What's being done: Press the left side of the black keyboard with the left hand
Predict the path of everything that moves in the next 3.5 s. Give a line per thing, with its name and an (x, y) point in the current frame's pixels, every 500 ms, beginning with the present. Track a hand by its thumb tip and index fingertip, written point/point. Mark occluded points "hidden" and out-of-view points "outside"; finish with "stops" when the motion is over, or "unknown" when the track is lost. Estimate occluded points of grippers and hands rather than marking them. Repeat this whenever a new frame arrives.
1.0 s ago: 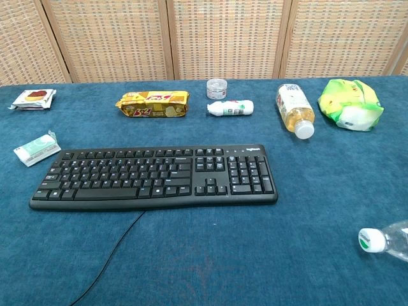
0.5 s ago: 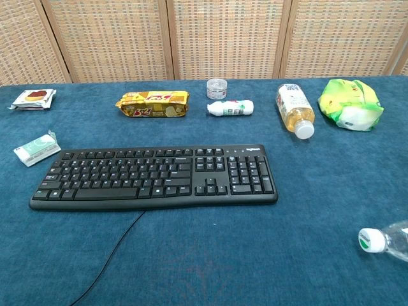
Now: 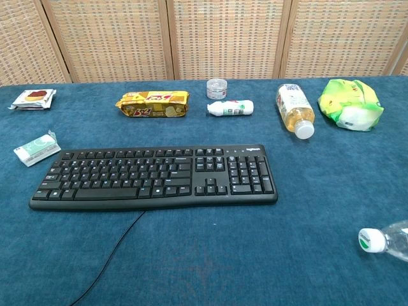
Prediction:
left robot hand: outside (19, 161)/(57, 142) (62, 172)/(92, 155) (62, 174)/(90, 158) (59, 176)/(86, 159) (59, 178)/(85, 160) (59, 175)/(85, 157) outside

